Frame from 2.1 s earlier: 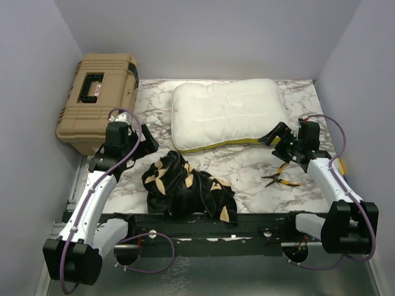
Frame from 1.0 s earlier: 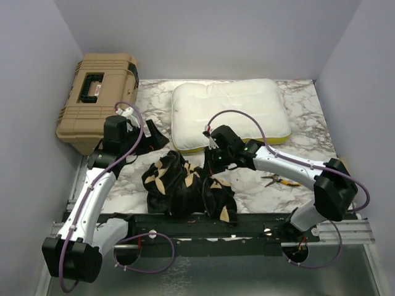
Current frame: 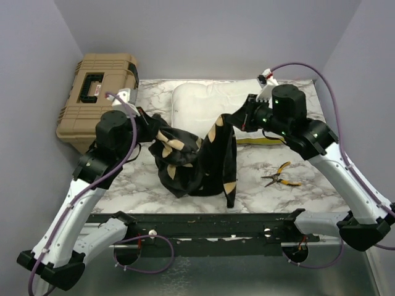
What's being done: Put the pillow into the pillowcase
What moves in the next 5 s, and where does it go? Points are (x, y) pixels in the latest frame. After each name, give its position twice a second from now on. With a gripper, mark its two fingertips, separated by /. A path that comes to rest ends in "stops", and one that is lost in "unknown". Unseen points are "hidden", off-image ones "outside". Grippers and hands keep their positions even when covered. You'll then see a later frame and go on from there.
black pillowcase with tan flowers: (196, 158) (183, 143) (188, 163) (198, 176) (198, 176) (199, 173) (199, 171) (196, 172) (198, 166) (208, 160) (210, 162)
robot's left gripper: (160, 120)/(160, 120) (111, 97)/(111, 97) (137, 115)/(155, 109) (167, 151)/(184, 147) (203, 180)/(220, 182) (204, 184)/(204, 184) (185, 157)/(185, 157) (178, 166)/(178, 166) (198, 130)/(198, 130) (200, 119)/(200, 119) (195, 132)/(195, 132)
robot's right gripper: (228, 119)/(228, 119) (247, 101)/(247, 101) (249, 116)/(250, 116) (238, 136)/(238, 137) (239, 128)/(240, 128) (248, 125)/(248, 126) (241, 135)/(242, 135) (238, 141)/(238, 141) (239, 142)/(240, 142) (237, 136)/(237, 136) (241, 139)/(241, 139)

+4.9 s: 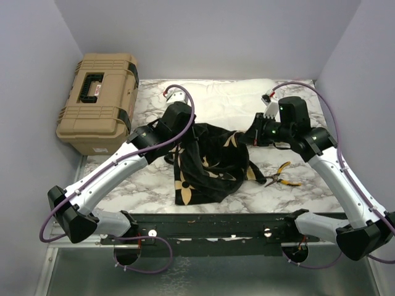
black pillowcase with tan flowers: (210, 162) (209, 160) (208, 167) (210, 170) (210, 169) (210, 167) (198, 161) (173, 154) (168, 160) (183, 142) (209, 147)
robot's left gripper: (195, 132)/(195, 132) (164, 130)/(167, 129) (178, 150)/(197, 149) (204, 161)/(223, 162) (206, 137)/(227, 141) (223, 154)/(241, 160) (212, 139)/(212, 139) (127, 111)/(127, 111) (137, 115)/(137, 115) (145, 109)/(145, 109) (125, 113)/(141, 101)
robot's right gripper: (240, 139)/(240, 140) (244, 143)/(244, 143) (245, 163)/(245, 163) (243, 161)/(243, 161) (234, 146)/(234, 145) (226, 136)/(226, 136) (231, 126)/(240, 127) (224, 162)/(237, 167) (219, 182)/(221, 183) (245, 114)/(245, 114) (267, 114)/(268, 114)

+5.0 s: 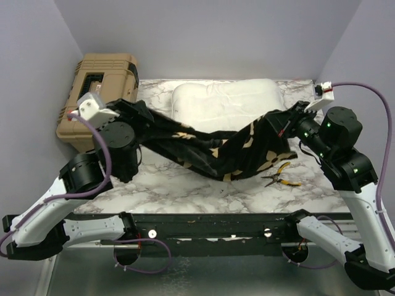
black pillowcase with tan flowers: (209, 147) (190, 168) (190, 172) (192, 172) (192, 174) (192, 174) (191, 180) (192, 180) (199, 176) (213, 165) (212, 165)
robot's left gripper: (127, 112)/(141, 101) (113, 120)/(137, 105) (179, 140)/(204, 141) (183, 156)/(205, 156) (198, 168)/(219, 170) (231, 191)/(231, 191) (198, 199)/(207, 204) (184, 190)/(206, 195) (169, 170)/(190, 169) (162, 171)/(183, 171) (172, 190)/(193, 195)
robot's right gripper: (267, 114)/(268, 114) (243, 149)/(244, 148) (239, 167)/(244, 155) (250, 145)/(267, 142) (249, 173)/(264, 172) (256, 157)/(275, 159) (246, 154)/(264, 155) (241, 184)/(246, 185) (242, 150)/(242, 150) (267, 113)/(268, 113) (264, 114)/(264, 114)

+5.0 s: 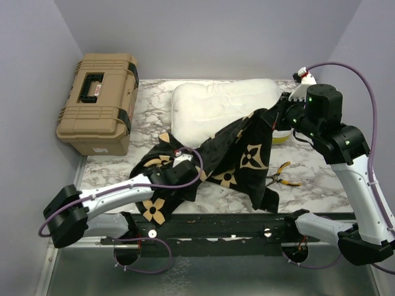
black pillowcase with tan flowers: (212, 165) (212, 165) (221, 151) (226, 126) (220, 120) (237, 84) (231, 86) (215, 132) (214, 144) stops
robot's left gripper: (172, 191)/(193, 195) (181, 191)/(181, 191) (170, 123)/(170, 123) (139, 78)/(139, 78) (132, 62)/(132, 62) (165, 22)/(165, 22) (138, 38)/(138, 38) (96, 87)/(123, 79) (146, 123)/(167, 120) (220, 144)/(240, 151) (247, 130)/(265, 140)
robot's right gripper: (264, 114)/(264, 114) (265, 116)/(265, 116) (270, 109)/(271, 109) (303, 86)/(303, 87) (307, 72)/(307, 72) (322, 36)/(323, 36) (306, 50)/(307, 50) (205, 184)/(206, 182) (210, 149)/(225, 142) (270, 140)/(289, 150) (280, 149)/(300, 161)

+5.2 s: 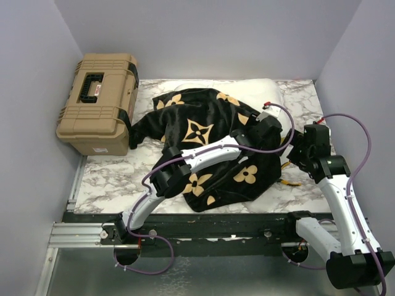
white pillow with yellow edge: (228, 114) (228, 114) (228, 114) (228, 114) (228, 114) (228, 114) (231, 110) (264, 95) (296, 95) (295, 101) (294, 97)
black pillowcase with tan flowers: (214, 146) (214, 146) (214, 146) (214, 146) (208, 146) (198, 145) (194, 143) (216, 143) (193, 128) (141, 126) (160, 145)
robot's left gripper: (249, 126)/(258, 130) (242, 124)/(255, 131) (249, 129)/(265, 140) (251, 129)/(254, 131) (247, 122)/(247, 122) (220, 111)/(220, 111) (216, 107)/(216, 107) (208, 109)/(208, 109) (190, 104)/(190, 104) (121, 58)/(121, 58) (218, 116)/(218, 116)
robot's right gripper: (279, 150)/(300, 161) (276, 150)/(297, 160) (279, 154)/(293, 169) (278, 153)/(292, 167) (277, 146)/(290, 158) (279, 133)/(291, 147) (281, 123)/(283, 127) (310, 81)/(310, 82) (359, 27)/(360, 27) (325, 47)/(326, 47) (330, 38)/(330, 38)

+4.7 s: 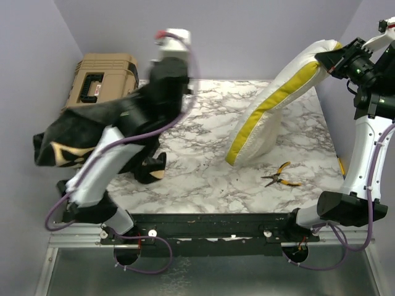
white pillow with yellow edge: (276, 105) (306, 91) (256, 123) (221, 141) (212, 140) (224, 140) (249, 146) (261, 154) (261, 154) (261, 153) (262, 144)
black pillowcase with tan flowers: (109, 135) (193, 151) (180, 157) (172, 160) (172, 160) (173, 160) (174, 160) (174, 160) (174, 160) (174, 159) (173, 156)
robot's left gripper: (179, 70)/(179, 70) (219, 106)/(219, 106) (197, 115)/(197, 115) (155, 133)/(155, 133) (160, 130)/(160, 130) (159, 131)/(159, 131) (154, 131)/(154, 131) (155, 132)/(155, 132) (159, 130)/(159, 130) (162, 127)/(162, 127) (166, 107)/(166, 107)
robot's right gripper: (318, 55)/(319, 55) (338, 26)/(339, 26) (266, 62)/(266, 61) (226, 119)/(234, 117) (238, 145)/(252, 147) (250, 145)/(250, 145) (279, 144)/(302, 151) (254, 114)/(274, 119) (244, 94)/(259, 97) (238, 109)/(240, 110) (257, 84)/(257, 84)

